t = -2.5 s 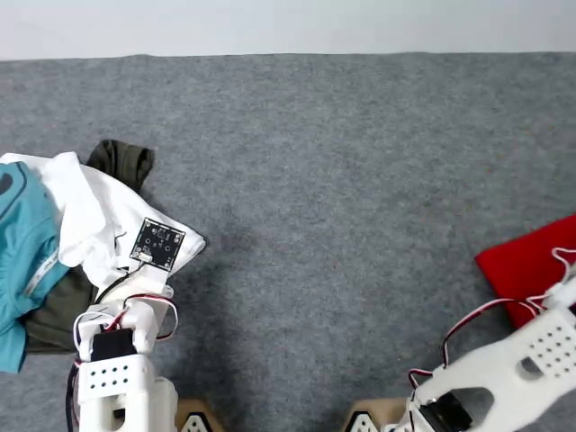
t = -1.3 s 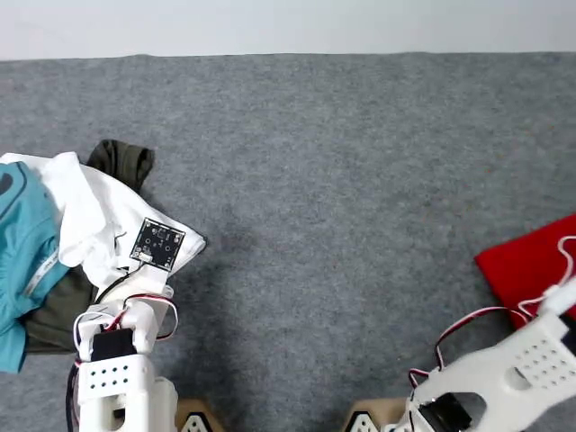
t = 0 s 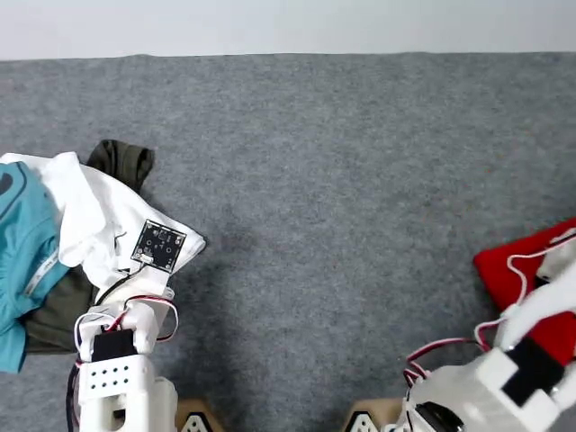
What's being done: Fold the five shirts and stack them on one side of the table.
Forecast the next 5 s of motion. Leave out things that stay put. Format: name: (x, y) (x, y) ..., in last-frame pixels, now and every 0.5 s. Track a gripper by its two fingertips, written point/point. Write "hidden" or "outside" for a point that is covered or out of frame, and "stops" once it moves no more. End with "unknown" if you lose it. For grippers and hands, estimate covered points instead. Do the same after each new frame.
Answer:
white printed T-shirt: (112, 229) (112, 229) (112, 229) (112, 229) (112, 230) (121, 209) (132, 183) (144, 156) (211, 184) (244, 230) (251, 239)
left gripper: (135, 309)/(144, 311) (125, 297)/(135, 301) (99, 286)/(113, 290) (65, 252)/(94, 254) (79, 229)/(109, 239) (110, 203)/(134, 212) (145, 175)/(163, 183) (179, 147)/(191, 153) (259, 178)/(271, 190) (285, 212)/(302, 232) (237, 238)/(259, 258)
right gripper: outside (524, 270)/(538, 275) (495, 291)/(508, 296) (495, 292)/(508, 297) (495, 292)/(508, 297) (495, 292)/(508, 297) (495, 292)/(508, 297) (495, 292)/(508, 297) (492, 292)/(505, 297) (486, 292)/(500, 297) (450, 298)/(468, 296)

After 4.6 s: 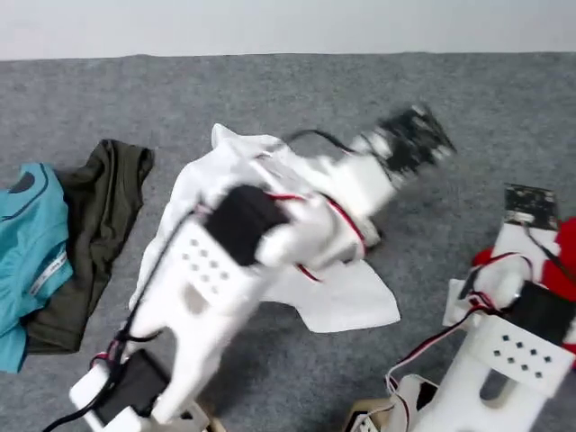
white printed T-shirt: (251, 239) (251, 239) (251, 239) (248, 240) (242, 240) (241, 238) (241, 235) (242, 233) (243, 219) (251, 179) (284, 165)
left gripper: (290, 219)/(309, 240) (224, 243)/(246, 262) (159, 267)/(184, 285) (121, 283)/(148, 299) (123, 287)/(150, 303) (119, 297)/(144, 313) (129, 315)/(151, 333) (145, 326)/(154, 331) (111, 268)/(119, 274) (82, 181)/(94, 187) (47, 131)/(62, 142)
right gripper: (485, 293)/(499, 297) (442, 300)/(460, 296) (399, 307)/(421, 296) (373, 310)/(395, 297) (374, 307)/(387, 301) (376, 279)/(385, 275) (377, 268)/(386, 264) (377, 263)/(386, 259) (383, 228)/(392, 224) (424, 118)/(436, 115) (522, 65)/(533, 62)

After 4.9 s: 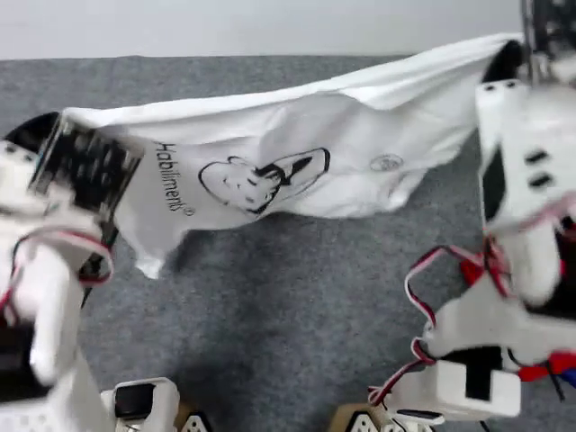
white printed T-shirt: (284, 148) (284, 232) (292, 258) (281, 268) (270, 278) (267, 285) stops
left gripper: (59, 114)/(75, 126) (0, 198)/(13, 206) (39, 186)/(59, 198) (75, 168)/(91, 179) (111, 150)/(123, 160) (125, 188)/(143, 200) (128, 227)/(152, 241) (131, 235)/(156, 248) stops
right gripper: (508, 47)/(522, 44) (574, 137)/(574, 132) (545, 111)/(567, 108) (493, 125)/(518, 119) (441, 138)/(469, 130) (380, 166)/(406, 155) (323, 184)/(347, 172) (301, 185)/(325, 175) (297, 188)/(321, 181) (298, 194)/(313, 190) (298, 187)/(308, 184)

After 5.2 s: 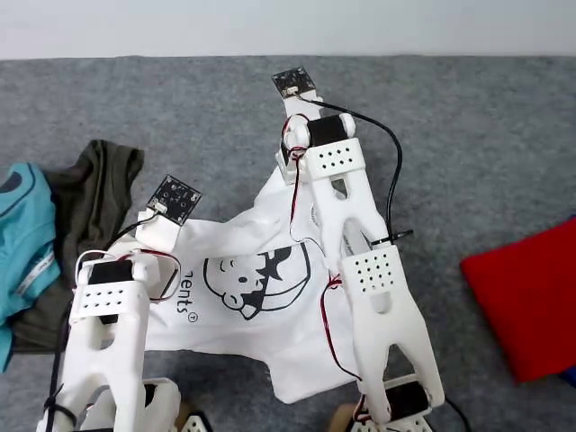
white printed T-shirt: (267, 284) (267, 284) (267, 284) (267, 279) (267, 261) (271, 239) (273, 211) (268, 172) (271, 205) (274, 239) (283, 248)
left gripper: (132, 239)/(157, 252) (140, 246)/(159, 257) (150, 252)/(160, 259) (140, 235)/(148, 240) (119, 206)/(129, 211) (114, 194)/(125, 199) (110, 175)/(121, 182) (97, 128)/(110, 137) (80, 144)/(94, 162) (63, 161)/(79, 186) (64, 167)/(80, 195)
right gripper: (297, 181)/(307, 177) (295, 183)/(305, 179) (295, 184)/(305, 181) (310, 165)/(320, 162) (332, 124)/(342, 121) (358, 94)/(368, 91) (379, 68)/(390, 65) (385, 43)/(400, 41) (408, 101)/(425, 99) (432, 159)/(450, 157) (454, 176)/(475, 174)

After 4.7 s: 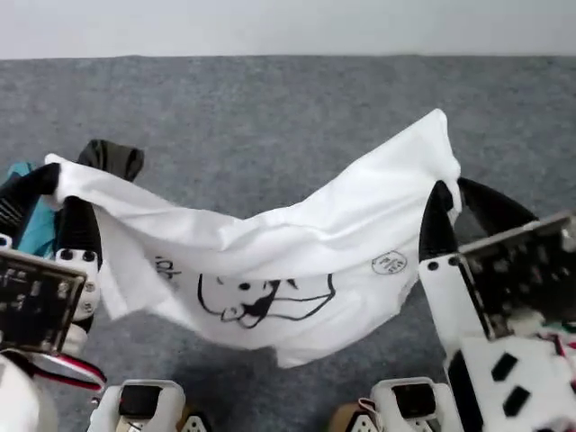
white printed T-shirt: (275, 252) (289, 245) (301, 231) (305, 224) (304, 243) (308, 250) (303, 240) (298, 219) (297, 212) (296, 226) (296, 242)
left gripper: (57, 167)/(73, 196) (69, 167)/(84, 193) (76, 167)/(91, 192) (80, 167)/(94, 191) (88, 167)/(101, 189) (135, 187)/(147, 199) (166, 166)/(176, 174) (180, 126)/(190, 133) (183, 124)/(193, 131) (185, 153)/(194, 158) (178, 191)/(186, 195)
right gripper: (441, 183)/(460, 180) (463, 171)/(486, 169) (478, 142)/(502, 141) (475, 119)/(497, 117) (464, 143)/(483, 139) (424, 128)/(439, 125) (395, 107)/(406, 104) (402, 98)/(412, 95) (404, 105)/(414, 102) (399, 135)/(409, 131) (399, 180)/(409, 175)

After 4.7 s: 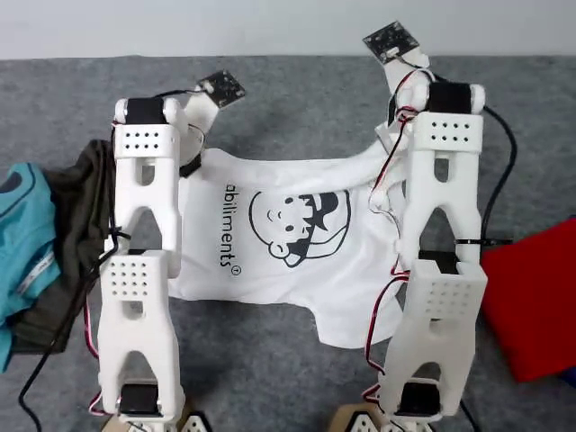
white printed T-shirt: (295, 235) (296, 246) (297, 257) (297, 265) stops
left gripper: (186, 169)/(194, 174) (172, 205)/(181, 209) (158, 240)/(167, 245) (160, 268)/(167, 273) (148, 239)/(155, 249) (136, 198)/(142, 213) (153, 194)/(161, 203) (171, 190)/(179, 193) (158, 201)/(166, 207) (160, 258)/(169, 264) (158, 261)/(168, 266)
right gripper: (396, 152)/(406, 148) (402, 198)/(412, 194) (407, 245)/(417, 240) (403, 284)/(413, 279) (414, 254)/(433, 240) (427, 247)/(445, 234) (418, 246)/(438, 234) (410, 244)/(430, 234) (410, 250)/(430, 241) (407, 273)/(428, 266) (407, 273)/(428, 266)

